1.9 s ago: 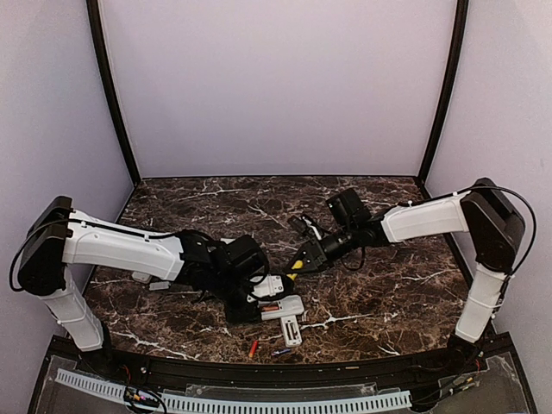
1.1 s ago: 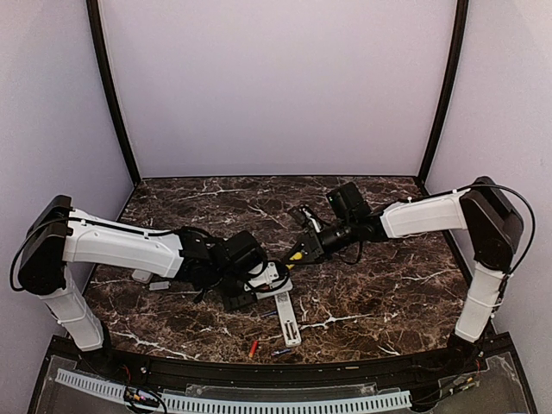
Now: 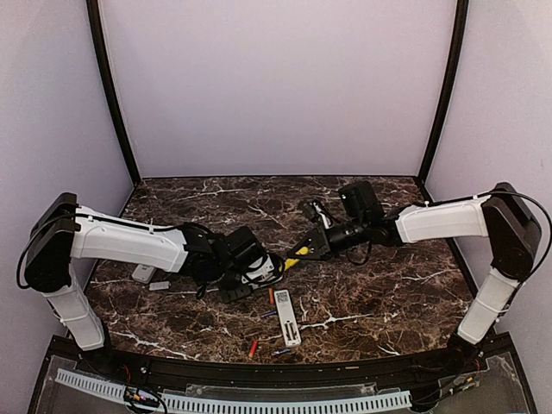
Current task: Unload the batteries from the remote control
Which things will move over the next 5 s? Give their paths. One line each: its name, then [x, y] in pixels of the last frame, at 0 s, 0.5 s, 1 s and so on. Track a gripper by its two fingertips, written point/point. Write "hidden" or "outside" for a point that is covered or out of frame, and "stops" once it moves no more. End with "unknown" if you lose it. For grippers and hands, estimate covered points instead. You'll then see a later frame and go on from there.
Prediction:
yellow-handled screwdriver: [290, 263] [310, 248] [324, 253] [327, 261] [330, 266] stops
rounded white remote: [260, 278] [254, 270] [249, 272] [246, 277] stops
wide white remote with green label: [150, 263] [150, 263] [150, 263] [150, 263] [150, 263] [150, 263] [150, 263] [152, 263] [158, 259] [196, 230] [235, 250]
white battery cover: hidden [157, 250] [157, 250] [157, 250] [157, 250] [157, 250] [157, 250] [157, 250] [162, 245] [206, 212] [250, 237]
robot's left gripper: [238, 274]/[245, 291] [231, 267]/[244, 279] [232, 280]/[246, 287] [225, 274]/[248, 284] [174, 224]/[198, 222] [141, 238]/[165, 231] [138, 259]/[163, 255] [144, 264]/[163, 263] [147, 258]/[165, 258] [194, 225]/[209, 233] [249, 243]/[257, 261]
robot's right gripper: [290, 256]/[292, 256] [316, 239]/[318, 240] [330, 243]/[333, 244] [332, 253]/[335, 255] [332, 258]/[346, 265] [345, 251]/[366, 258] [350, 246]/[374, 253] [350, 245]/[374, 251] [359, 231]/[384, 238] [341, 212]/[365, 215] [287, 233]/[303, 234]

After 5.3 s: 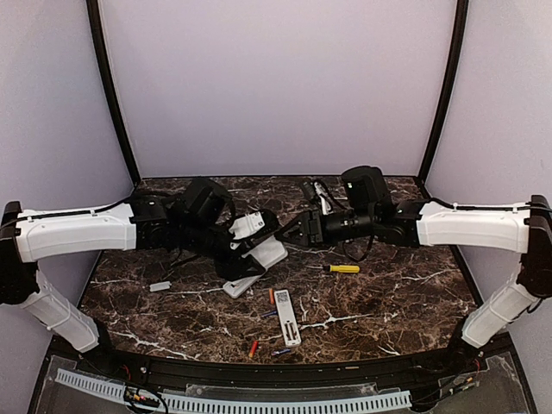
wide white remote with green label: [256, 261] [257, 266] [259, 262] [274, 231] [267, 207] [265, 206] [265, 206] [263, 209] [263, 211] stops
white battery cover: [275, 251] [277, 257] [278, 255] [296, 223] [295, 201] [294, 201] [295, 202] [292, 205] [292, 208] stops
robot's left gripper: [255, 251]/[263, 271] [257, 257]/[265, 277] [253, 250]/[266, 277] [227, 202]/[248, 209] [250, 206]/[248, 202] [251, 207]/[248, 206] [250, 210]/[249, 210] [250, 213]/[249, 212] [249, 217]/[248, 216] [245, 214]/[244, 213] [243, 215]/[243, 214]
robot's right gripper: [277, 237]/[288, 239] [272, 246]/[281, 249] [272, 251]/[275, 253] [301, 207]/[302, 208] [292, 198]/[292, 197] [291, 191]/[292, 191] [296, 191]/[299, 192] [286, 206]/[293, 206] [287, 209]/[291, 209] [287, 206]/[289, 207] [292, 208]/[294, 209]

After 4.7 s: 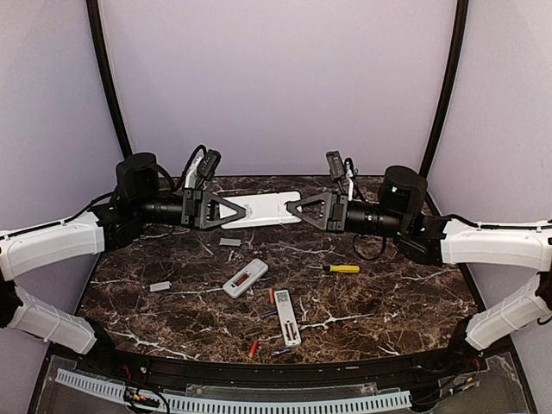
wide white remote with green label: [260, 210] [258, 211] [256, 211] [220, 208] [196, 204] [190, 203] [191, 204] [194, 207] [196, 209] [198, 212] [206, 246]
white battery cover: [290, 208] [287, 209] [289, 208] [293, 219] [294, 247] [296, 267] [302, 271] stops
robot's left gripper: [244, 214]/[244, 213] [243, 216]/[242, 215] [241, 216]/[241, 215] [219, 214]/[221, 213] [181, 205]/[183, 203] [181, 207]/[183, 205] [182, 208]/[184, 207] [182, 208]/[184, 207] [185, 210]/[187, 208] [189, 215]/[191, 214] [196, 243]/[198, 241]
robot's right gripper: [289, 207]/[292, 208] [293, 208]/[294, 209] [295, 206]/[296, 207] [301, 206]/[302, 206] [298, 252]/[299, 253] [293, 264]/[294, 265] [293, 264]/[298, 265] [283, 263]/[297, 265] [280, 270]/[301, 267] [279, 279]/[302, 274] [290, 250]/[316, 247]

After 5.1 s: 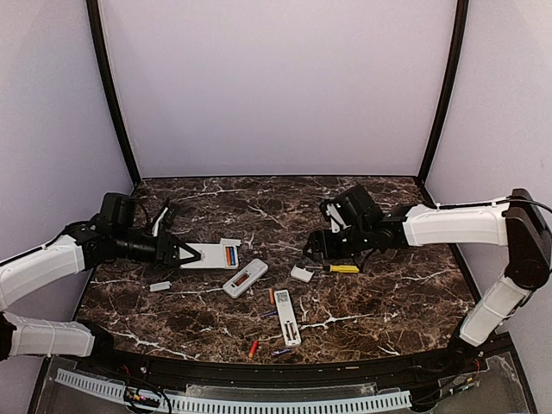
yellow-handled screwdriver: [333, 268] [333, 268] [333, 268] [333, 270] [333, 276] [332, 277] [327, 271] [301, 262] [264, 265] [256, 262] [254, 250]
wide white remote with green label: [209, 256] [210, 296] [213, 311] [218, 308] stops
robot's left gripper: [197, 258]/[199, 256] [198, 299]/[201, 296] [202, 312]/[205, 308] [205, 308]/[208, 305] [207, 304]/[211, 300] [197, 312]/[208, 304] [176, 293]/[197, 283] [200, 250]/[213, 241] [228, 252]/[235, 241] [235, 247]/[236, 245] [233, 241]/[233, 241]
robot's right gripper: [305, 252]/[331, 250] [331, 262]/[356, 259] [334, 266]/[356, 260] [331, 272]/[347, 267] [329, 278]/[337, 275] [329, 275]/[333, 274] [330, 268]/[334, 267] [298, 261]/[301, 259] [256, 267]/[259, 264] [253, 269]/[255, 266] [252, 265]/[269, 248]

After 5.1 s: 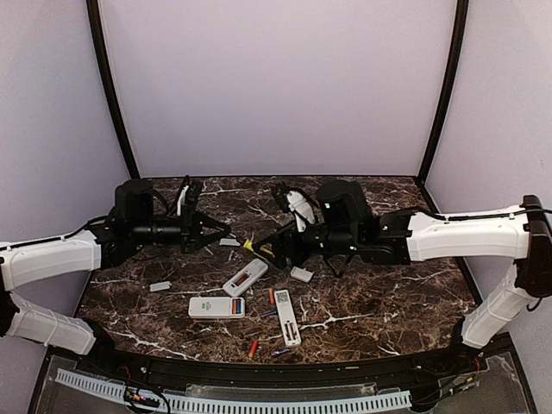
yellow-handled screwdriver: [254, 248] [249, 229] [244, 217] [247, 217] [257, 243] [264, 261] [269, 259] [274, 275] [271, 294] [263, 304] [263, 306]
rounded white remote: [246, 278] [246, 278] [246, 278] [246, 278] [246, 278] [246, 278] [246, 278] [252, 274] [258, 272] stops
wide white remote with green label: [216, 307] [216, 307] [216, 307] [216, 307] [216, 307] [216, 307] [219, 306] [224, 302] [228, 298] stops
robot's left gripper: [230, 231]/[230, 231] [216, 206]/[216, 206] [215, 203]/[214, 203] [211, 229]/[218, 217] [179, 309]/[198, 295] [185, 323]/[199, 307] [199, 316]/[208, 307] [216, 296]/[224, 290] [215, 299]/[222, 294] stops
robot's right gripper: [255, 248]/[278, 233] [257, 218]/[270, 218] [250, 220]/[253, 219] [257, 221]/[260, 220] [270, 252]/[274, 251] [266, 263]/[269, 262] [271, 259]/[275, 258] [284, 270]/[288, 269] [275, 300]/[279, 298] [265, 306]/[269, 305] [266, 307]/[270, 306]

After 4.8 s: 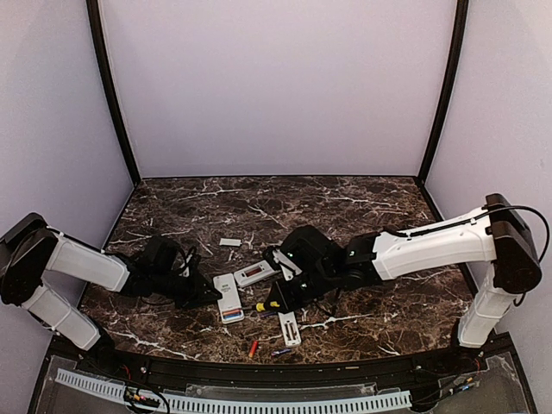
yellow-handled screwdriver: [263, 306] [262, 306] [261, 306] [261, 306] [251, 301] [255, 296] [260, 299] [258, 304] stops
robot's left gripper: [217, 300]/[221, 297] [217, 300]/[221, 297] [218, 299]/[221, 297] [219, 299]/[221, 297] [219, 297]/[221, 296] [219, 299]/[222, 297] [213, 310]/[219, 306] [216, 313]/[219, 311] stops
robot's right gripper: [267, 307]/[271, 306] [265, 307]/[270, 306] [263, 307]/[268, 306] [265, 306]/[269, 306] [257, 304]/[261, 305] [260, 296]/[264, 298] [264, 301]/[268, 302] [261, 304]/[266, 305] stops

